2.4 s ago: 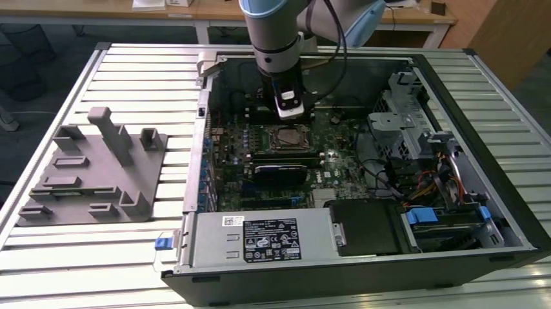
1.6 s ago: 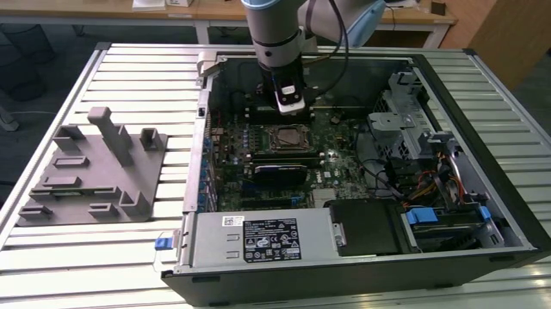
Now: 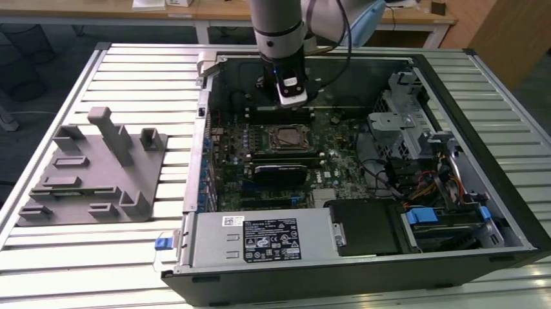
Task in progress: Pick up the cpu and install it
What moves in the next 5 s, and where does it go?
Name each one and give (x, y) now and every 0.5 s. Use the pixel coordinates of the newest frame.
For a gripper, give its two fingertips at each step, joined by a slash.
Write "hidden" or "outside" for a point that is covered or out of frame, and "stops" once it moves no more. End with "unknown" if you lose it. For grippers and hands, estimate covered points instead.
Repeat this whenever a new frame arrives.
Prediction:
gripper: (291, 119)/(290, 119) (291, 121)/(291, 121) (291, 124)/(291, 124) (291, 127)/(291, 127) (292, 130)/(291, 130) (292, 134)/(292, 134) stops

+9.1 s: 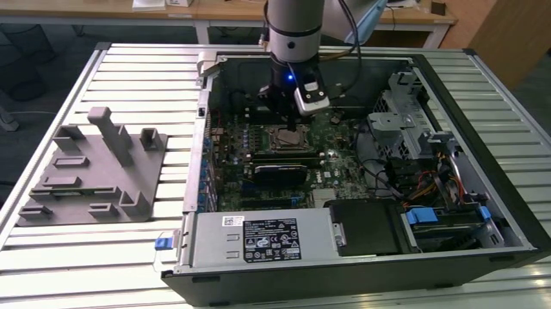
gripper: (291, 133)/(291, 133) (292, 137)/(292, 137) (293, 141)/(292, 141) (293, 143)/(292, 143) (293, 144)/(292, 144) (293, 145)/(292, 145) (293, 147)/(293, 147) (293, 148)/(292, 148) (292, 148)/(292, 148) (288, 149)/(287, 149) (285, 150)/(284, 149)

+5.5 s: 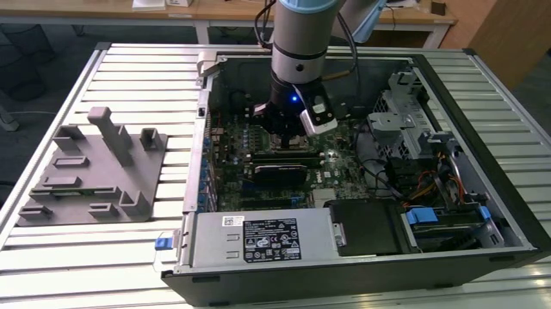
gripper: (285, 150)/(284, 150) (285, 151)/(284, 151) (284, 151)/(284, 151) (284, 153)/(283, 153) (282, 154)/(282, 154) (281, 152)/(281, 152) (279, 154)/(279, 154) (275, 156)/(275, 156) stops

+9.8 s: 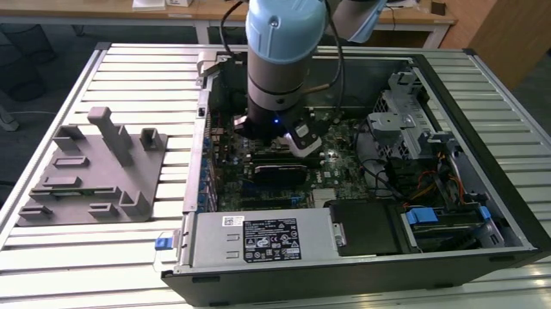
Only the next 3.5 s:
gripper: (268, 145)/(267, 145) (268, 144)/(268, 144) (269, 146)/(269, 146) (270, 143)/(270, 143) (273, 141)/(273, 141) (278, 141)/(278, 141) (283, 140)/(283, 140) (288, 139)/(287, 139)

